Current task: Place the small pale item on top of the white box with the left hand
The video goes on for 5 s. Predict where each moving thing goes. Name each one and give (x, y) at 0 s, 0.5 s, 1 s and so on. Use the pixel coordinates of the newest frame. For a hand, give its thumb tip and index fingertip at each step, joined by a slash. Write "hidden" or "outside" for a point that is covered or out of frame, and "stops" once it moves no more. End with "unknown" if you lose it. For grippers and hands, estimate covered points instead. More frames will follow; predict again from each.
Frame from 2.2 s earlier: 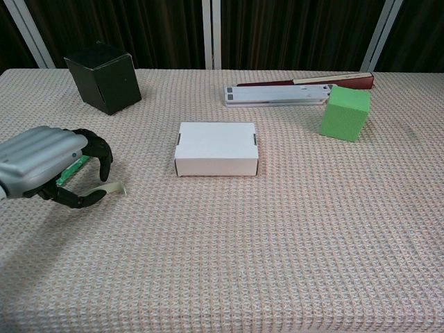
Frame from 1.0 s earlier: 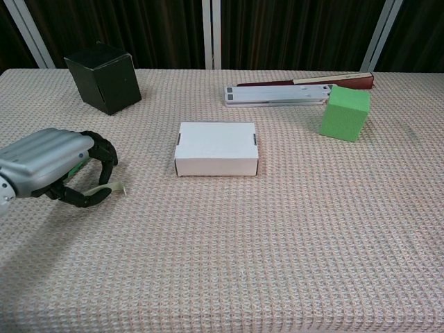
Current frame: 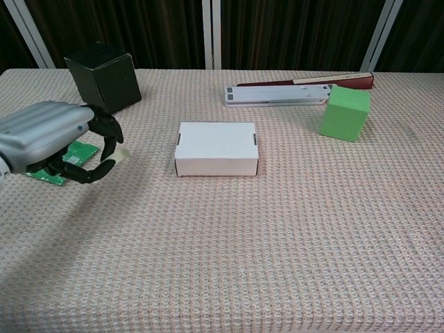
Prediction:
pale yellow tape strip: (112, 160) (164, 142) (224, 133) (223, 133) (219, 135) (216, 137) (215, 135) (216, 134) (215, 133) stops
five-fingered robot hand: (114, 162)/(103, 161) (168, 141)/(155, 141) (229, 129)/(217, 128) (227, 130)/(215, 129) (223, 133)/(211, 132) (220, 134)/(208, 133) (218, 133)/(206, 132) (219, 132)/(207, 132) (219, 136)/(214, 124) (223, 140)/(228, 110) (227, 141)/(233, 108)

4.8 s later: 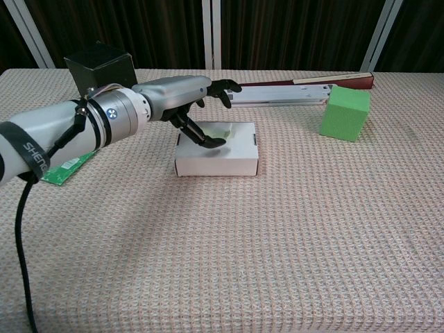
pale yellow tape strip: (213, 132) (213, 132) (213, 132) (213, 132) (214, 132) (221, 132) (226, 133) (228, 134) stops
five-fingered robot hand: (225, 141)/(230, 108) (230, 142)/(237, 109) (230, 145)/(234, 117) (221, 151)/(221, 129) (228, 156)/(229, 130) (231, 162)/(234, 136) (234, 166)/(237, 139) (239, 165)/(240, 139) (244, 166)/(244, 140) (246, 167)/(246, 142) (247, 159)/(247, 133)

